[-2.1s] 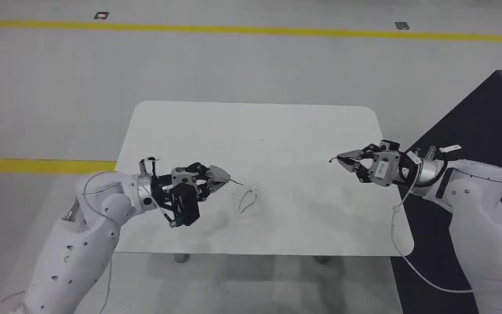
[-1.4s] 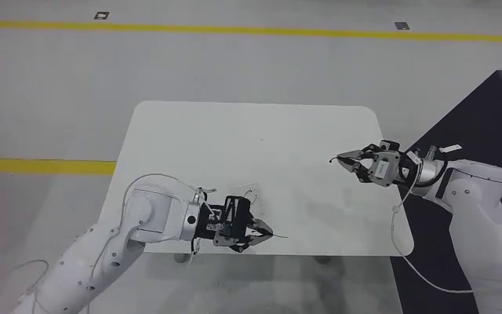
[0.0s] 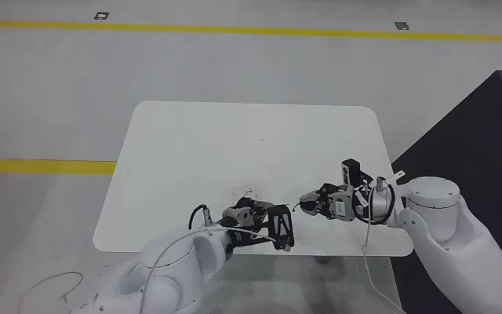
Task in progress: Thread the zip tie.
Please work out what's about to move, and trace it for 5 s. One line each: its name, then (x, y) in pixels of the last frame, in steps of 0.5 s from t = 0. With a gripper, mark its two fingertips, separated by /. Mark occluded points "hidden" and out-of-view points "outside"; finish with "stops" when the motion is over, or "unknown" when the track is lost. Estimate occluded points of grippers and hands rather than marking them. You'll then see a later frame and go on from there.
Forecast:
left gripper: (276, 206)/(275, 211) (276, 208)/(275, 212) (277, 209)/(275, 213) (277, 210)/(275, 213) (276, 210)/(275, 213) (275, 211)/(273, 214) (271, 213)/(270, 216) (268, 215)/(267, 219) stops

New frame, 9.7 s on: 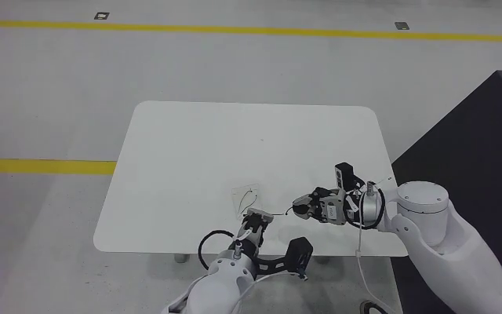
black zip tie: (267, 214) (267, 214) (271, 215) (275, 217) (274, 217) (271, 216) (271, 216) (274, 219) (277, 222) (278, 219) (280, 211)
left gripper: (264, 212)/(263, 215) (264, 211)/(263, 214) (267, 212)/(267, 215) (273, 214)/(272, 217) (271, 214)/(271, 217) (269, 211)/(268, 214) (269, 211)/(268, 214) (272, 217)/(271, 220) (275, 218)/(274, 223) (275, 212)/(273, 224) (272, 198)/(269, 232)

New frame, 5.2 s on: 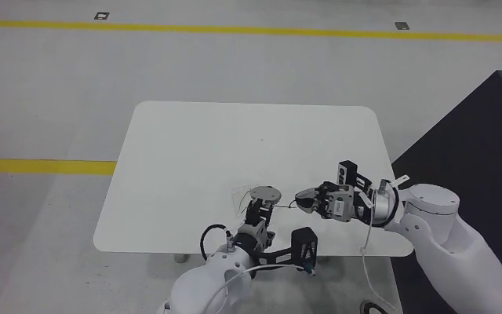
black zip tie: (281, 206) (285, 197) (283, 197) (281, 197) (296, 176) (296, 172) (291, 172) (287, 172) (282, 172) (279, 172) (277, 173)
black zip tie: (303, 199) (311, 188) (308, 190) (304, 191) (318, 174) (317, 170) (312, 171) (308, 171) (305, 172) (302, 173) (301, 173)
left gripper: (269, 192)/(267, 236) (264, 191)/(265, 234) (255, 180)/(265, 228) (246, 169)/(265, 222) (248, 176)/(278, 222) (255, 178)/(290, 220) (257, 173)/(295, 209) (266, 173)/(297, 199) (276, 172)/(299, 189) (280, 172)/(299, 183) (280, 172)/(298, 182)
right gripper: (296, 196)/(296, 200) (304, 185)/(304, 190) (300, 186)/(301, 191) (297, 188)/(297, 192) (311, 169)/(311, 173) (310, 166)/(310, 170) (305, 167)/(305, 170) (302, 167)/(301, 171) (299, 168)/(298, 171) (296, 169)/(295, 172) (293, 169)/(293, 173)

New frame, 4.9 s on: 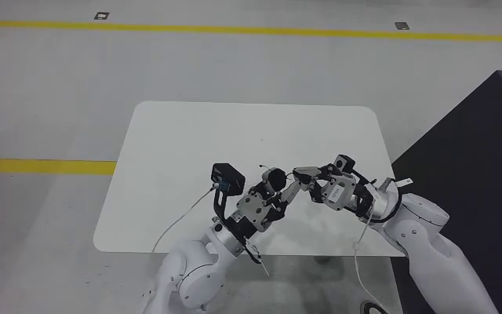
black zip tie: (277, 173) (278, 173) (280, 174) (283, 175) (285, 177) (287, 177) (294, 177) (300, 184) (297, 177) (297, 180) (296, 183)
black zip tie: (300, 173) (301, 173) (301, 173) (301, 172) (302, 172) (304, 170) (307, 167) (315, 163) (314, 163) (312, 166) (311, 169)
left gripper: (280, 171)/(299, 182) (282, 173)/(296, 182) (283, 175)/(294, 181) (285, 176)/(292, 180) (287, 177)/(291, 181) (290, 181)/(294, 184) (292, 184)/(296, 186) (296, 188)/(300, 191) (299, 188)/(304, 193) (247, 170)/(273, 176) (206, 156)/(249, 163)
right gripper: (293, 170)/(293, 173) (294, 169)/(294, 173) (294, 169)/(294, 173) (294, 168)/(294, 172) (295, 168)/(294, 172) (297, 166)/(297, 170) (301, 163)/(300, 166) (311, 157)/(309, 161) (307, 159)/(307, 162) (307, 161)/(306, 165) (306, 163)/(305, 167)

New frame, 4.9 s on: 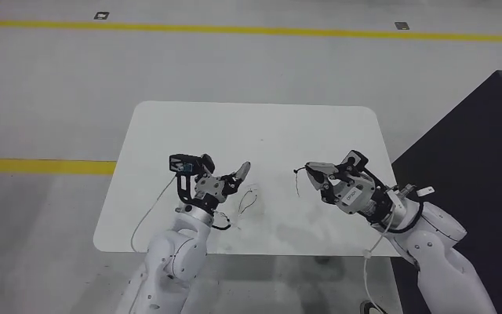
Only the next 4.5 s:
black zip tie: (296, 183) (296, 184) (273, 181) (269, 188) (268, 180) (253, 197) (247, 200) (246, 204) stops
black zip tie: (311, 169) (310, 169) (286, 164) (283, 171) (279, 165) (258, 184) (251, 186) (249, 192) stops
left gripper: (206, 155)/(249, 162) (206, 157)/(249, 165) (181, 149)/(226, 153) (176, 150)/(220, 151) (170, 150)/(214, 150) stops
right gripper: (306, 163)/(305, 167) (304, 164)/(304, 168) (282, 159)/(281, 163) (278, 166)/(277, 170) (274, 162)/(273, 165) (252, 183)/(252, 185) (246, 183)/(245, 188) (249, 179)/(245, 193) (260, 154)/(254, 176) (276, 140)/(265, 181)

